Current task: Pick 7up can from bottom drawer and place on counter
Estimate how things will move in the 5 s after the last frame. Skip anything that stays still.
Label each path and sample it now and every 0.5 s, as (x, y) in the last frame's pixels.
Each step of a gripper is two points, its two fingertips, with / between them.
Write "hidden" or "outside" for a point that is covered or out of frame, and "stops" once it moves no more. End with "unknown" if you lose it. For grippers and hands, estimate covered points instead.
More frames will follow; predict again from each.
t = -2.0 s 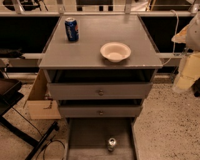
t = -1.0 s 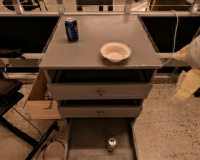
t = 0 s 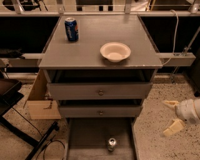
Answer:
robot gripper: (162, 102)/(162, 135) (159, 109)/(159, 140) (155, 113)/(156, 143) (152, 116)/(153, 145) (149, 118)/(151, 147) (146, 118)/(149, 146) (143, 122)/(147, 149) (139, 126)/(145, 154) (137, 126)/(143, 154) (127, 127)/(132, 155) (122, 128)/(126, 156)

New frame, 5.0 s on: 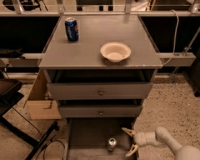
silver-green 7up can: (112, 144) (112, 144) (112, 144) (112, 144) (112, 144) (113, 144) (116, 142) (123, 132) (131, 122) (136, 114) (136, 111)
robot gripper: (122, 128)/(126, 156) (119, 130)/(121, 157) (117, 130)/(115, 156) (114, 132)/(111, 153) (110, 137)/(107, 148) (111, 136)/(109, 147) (114, 135)/(112, 146) (121, 122)/(120, 135) (128, 112)/(128, 124) (132, 105)/(133, 117) (132, 101)/(132, 113)

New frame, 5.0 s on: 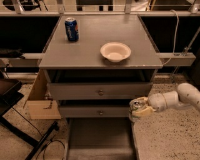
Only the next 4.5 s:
silver-green 7up can: (136, 111) (143, 91) (150, 71) (152, 53) (144, 40) (136, 26) (124, 22) (119, 26) (118, 27) (117, 28)
robot gripper: (132, 101)/(132, 113) (140, 80)/(138, 92) (147, 60)/(144, 71) (149, 42)/(145, 52) (141, 30)/(137, 37) (132, 17)/(129, 22) (121, 14)/(117, 19) (116, 18)/(113, 22) (115, 19)/(112, 24) (114, 20)/(111, 25)

